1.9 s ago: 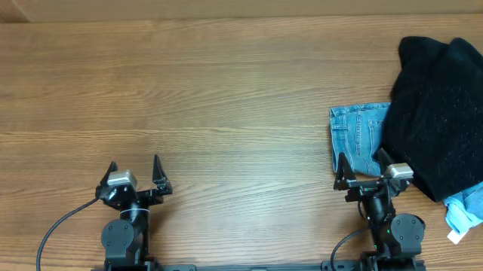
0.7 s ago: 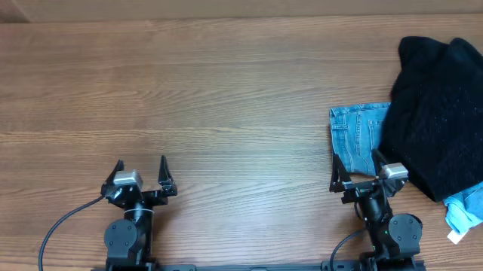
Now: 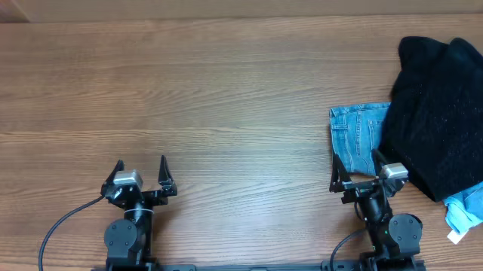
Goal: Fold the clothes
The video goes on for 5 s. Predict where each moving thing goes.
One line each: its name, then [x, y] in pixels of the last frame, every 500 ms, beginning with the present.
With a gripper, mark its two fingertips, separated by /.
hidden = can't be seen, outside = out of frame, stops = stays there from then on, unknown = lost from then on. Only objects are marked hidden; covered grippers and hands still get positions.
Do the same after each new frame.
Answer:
robot's right gripper: [334, 155]/[370, 150] [334, 155]/[370, 150] [316, 167]/[344, 152] [327, 165]/[360, 141] [362, 130]/[406, 132] [395, 151]/[439, 151] [407, 152]/[408, 152] [378, 91]/[378, 91] [402, 147]/[402, 147] [389, 157]/[405, 157] [369, 161]/[387, 157]

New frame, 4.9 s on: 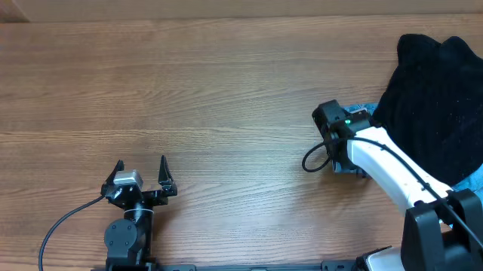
black garment: [436, 114] [436, 114] [436, 113] [436, 112] [400, 101] [355, 88] [294, 83] [257, 91] [243, 97] stops
robot's left gripper: [122, 162]/[162, 156] [122, 162]/[162, 156] [122, 162]/[162, 156] [122, 162]/[162, 156] [122, 162]/[162, 156] [122, 162]/[162, 156] [122, 162]/[162, 156] [122, 162]/[162, 156] [122, 162]/[162, 156] [152, 153]/[187, 161] [141, 134]/[182, 137]
robot's right gripper: [370, 159]/[387, 155] [381, 160]/[401, 154] [383, 164]/[402, 156] [391, 157]/[393, 156] [404, 102]/[405, 102] [345, 54]/[347, 54] [220, 75]/[221, 75] [171, 89]/[176, 90] [236, 55]/[276, 58] [324, 83]/[365, 94] [324, 83]/[365, 94]

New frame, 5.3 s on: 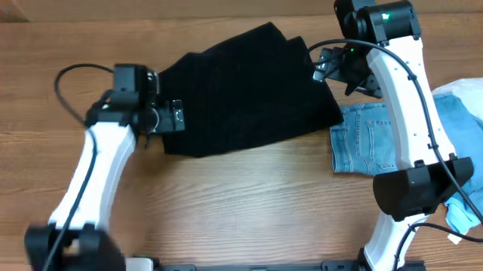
black garment: [243, 97] [243, 97] [192, 119] [191, 119] [191, 119] [191, 119] [189, 120] [206, 120] [202, 122] [186, 128] [183, 129]
robot's left gripper: [142, 123]/[179, 117] [158, 120]/[187, 113] [110, 138]/[114, 135] [97, 118]/[121, 106] [145, 138]/[147, 138] [119, 167]/[124, 165] [81, 182]/[87, 178] [110, 123]/[116, 118] [133, 144]/[138, 141] [98, 131]/[108, 126] [97, 125]/[131, 108]
robot's right gripper: [324, 83]/[365, 94] [323, 97]/[363, 107] [309, 87]/[347, 100] [263, 98]/[292, 106] [249, 120]/[254, 122] [260, 137]/[263, 138] [271, 134]/[272, 134] [287, 131]/[288, 131] [287, 134]/[289, 135] [283, 100]/[300, 107] [233, 67]/[257, 74]

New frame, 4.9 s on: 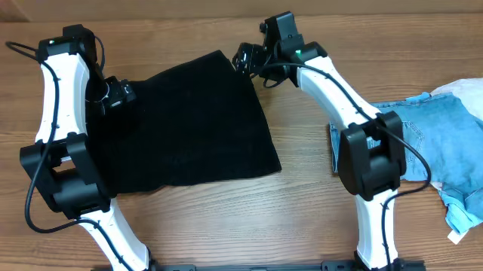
black garment: [183, 129] [183, 129] [180, 126] [180, 125] [180, 125] [180, 125] [180, 126] [201, 130] [219, 133] stops
robot's left gripper: [97, 125]/[131, 108] [97, 126]/[132, 110] [97, 127]/[132, 110] [97, 125]/[131, 108] [97, 121]/[130, 107] [103, 122]/[123, 113] [105, 116]/[105, 116] [79, 131]/[79, 131] [85, 104]/[114, 88] [99, 111]/[134, 93] [108, 120]/[141, 103]
robot's right gripper: [234, 63]/[261, 71] [235, 75]/[253, 80] [226, 56]/[226, 56] [230, 46]/[232, 47] [284, 49]/[317, 64] [260, 130]/[292, 135] [266, 140]/[271, 141] [301, 155]/[301, 155] [302, 131]/[336, 146] [255, 58]/[284, 70] [263, 69]/[293, 74]

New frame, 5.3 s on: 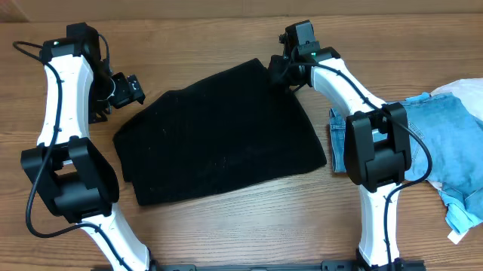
black garment: [221, 136] [220, 129] [217, 127] [216, 128] [213, 123] [204, 113] [199, 108] [200, 109] [205, 110] [210, 111] [212, 113]
robot's left gripper: [108, 119]/[141, 103] [108, 119]/[141, 103] [108, 119]/[142, 104] [160, 80]/[195, 83] [193, 103]/[195, 103] [176, 74]/[177, 74] [143, 79]/[164, 77] [174, 102]/[178, 101] [174, 104]/[177, 104] [187, 112]/[189, 112] [197, 139]/[198, 138]
robot's right gripper: [271, 75]/[275, 76] [259, 39]/[259, 39] [257, 55]/[285, 64] [303, 83]/[339, 94] [297, 84]/[334, 95] [294, 96]/[329, 105] [257, 87]/[274, 91] [290, 103]/[290, 103] [309, 133]/[309, 133] [296, 108]/[299, 109] [264, 84]/[268, 85]

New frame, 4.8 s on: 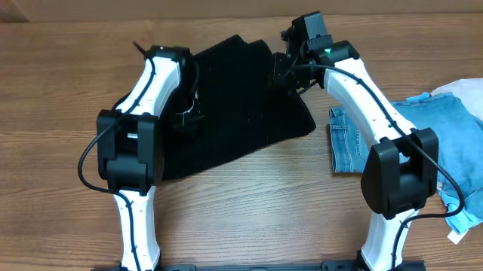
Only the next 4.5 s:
black garment: [214, 111] [208, 114] [195, 110] [189, 104] [189, 104] [215, 108] [246, 113] stops
robot's left gripper: [196, 136]/[197, 135] [192, 151]/[194, 151] [158, 144]/[162, 141] [131, 100]/[157, 91] [124, 98]/[151, 89] [119, 100]/[153, 90] [130, 94]/[163, 84] [156, 96]/[187, 91] [174, 93]/[206, 91] [120, 101]/[154, 91]
robot's right gripper: [265, 78]/[274, 80] [272, 93]/[275, 94] [297, 119]/[297, 119] [250, 80]/[261, 84] [249, 107]/[249, 107] [287, 117]/[287, 117] [314, 107]/[333, 113] [318, 86]/[351, 93] [303, 100]/[333, 107] [280, 103]/[308, 107]

